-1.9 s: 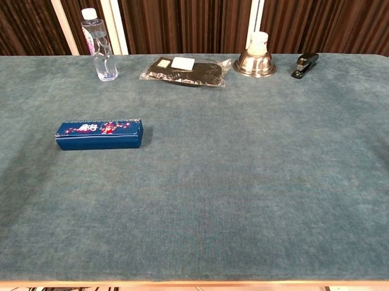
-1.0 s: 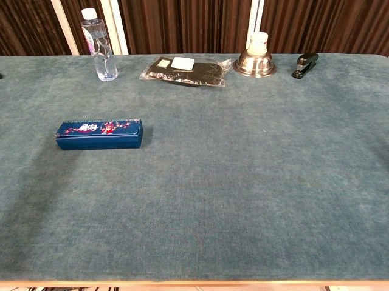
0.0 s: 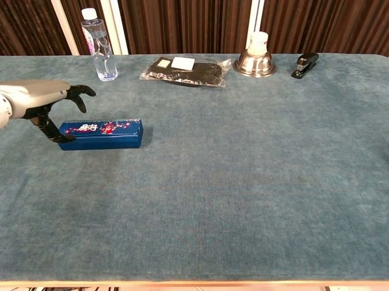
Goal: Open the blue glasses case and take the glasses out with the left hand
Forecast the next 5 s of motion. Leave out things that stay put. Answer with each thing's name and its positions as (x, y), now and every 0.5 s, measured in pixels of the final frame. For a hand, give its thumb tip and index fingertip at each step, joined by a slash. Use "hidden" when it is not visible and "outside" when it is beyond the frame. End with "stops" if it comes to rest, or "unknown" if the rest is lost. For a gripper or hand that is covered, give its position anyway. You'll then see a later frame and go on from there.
blue glasses case: (100, 135) (100, 135) (100, 135) (100, 134) (101, 133) (101, 133) (102, 132) (104, 132) (105, 131) (106, 128) (107, 126)
left robot hand: (75, 139)/(95, 95) (82, 138)/(100, 99) (84, 137)/(102, 100) (85, 136)/(104, 101) (87, 134)/(105, 103) (88, 133)/(105, 104) (91, 130)/(108, 103) (94, 126)/(111, 102) (102, 121)/(117, 94) (105, 116)/(118, 83) (86, 126)/(103, 77)

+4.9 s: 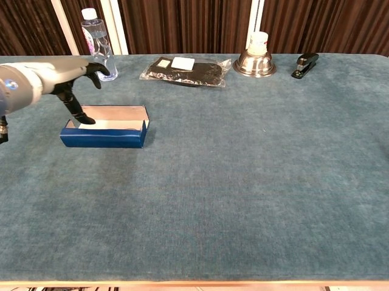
blue glasses case: (106, 127) (108, 124) (108, 126) (108, 127) (95, 136) (84, 158) (93, 166) (104, 170) (109, 172) (115, 169) (122, 164)
wire-framed glasses: hidden hidden hidden hidden hidden (102, 152) (112, 153) (118, 151) (121, 150) (122, 149) (123, 145)
left robot hand: (95, 122)/(109, 75) (49, 141)/(78, 89) (51, 148)/(79, 111) (55, 157)/(80, 128) (42, 172)/(65, 145) (61, 202)/(91, 176) (95, 194)/(119, 173) (119, 180)/(139, 166) (128, 171)/(135, 164) (134, 164)/(138, 158) (136, 156)/(139, 151)

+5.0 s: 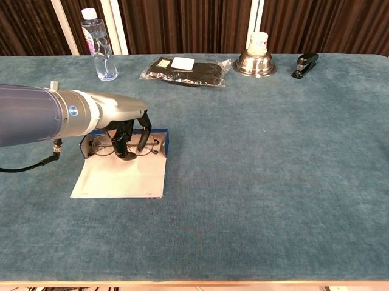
left robot hand: (136, 156)/(139, 151) (130, 158)/(138, 149) (113, 159)/(127, 147) (95, 158)/(113, 143) (101, 149)/(122, 122) (105, 134)/(116, 115) (112, 132)/(118, 121) (117, 135)/(122, 126) (119, 131)/(123, 124) (121, 132)/(125, 125) (122, 133)/(126, 127)

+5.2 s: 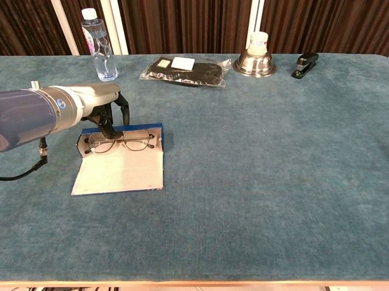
blue glasses case: (120, 160) (118, 162) (117, 152) (107, 142) (98, 139) (96, 137) (95, 133) (94, 136) (92, 133) (95, 136) (95, 136)
wire-framed glasses: (119, 141) (119, 142) (117, 132) (109, 121) (101, 118) (99, 116) (92, 127) (84, 163) (83, 157) stops
left robot hand: (123, 134)/(126, 127) (124, 135)/(127, 129) (122, 124)/(125, 117) (114, 114)/(117, 107) (104, 111)/(109, 104) (102, 108)/(107, 100) (100, 103)/(105, 96) (99, 109)/(103, 102) (98, 112)/(103, 99) (97, 125)/(106, 95) (76, 131)/(80, 117)

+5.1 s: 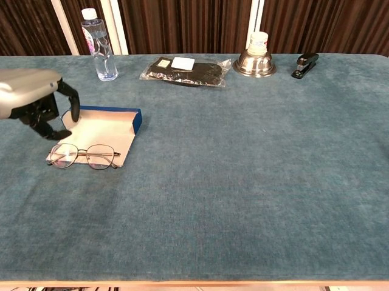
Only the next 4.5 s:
wire-framed glasses: (83, 156) (83, 156) (83, 156) (83, 157) (85, 157) (98, 150) (130, 142) (172, 145) (177, 152) (177, 152)
left robot hand: (72, 133)/(75, 121) (77, 151)/(80, 144) (83, 152)/(85, 147) (86, 153)/(87, 149) (87, 153)/(87, 150) (98, 145)/(98, 143) (129, 138)/(130, 136) (171, 141)/(171, 139) (167, 145)/(171, 127) (73, 124)/(89, 65)

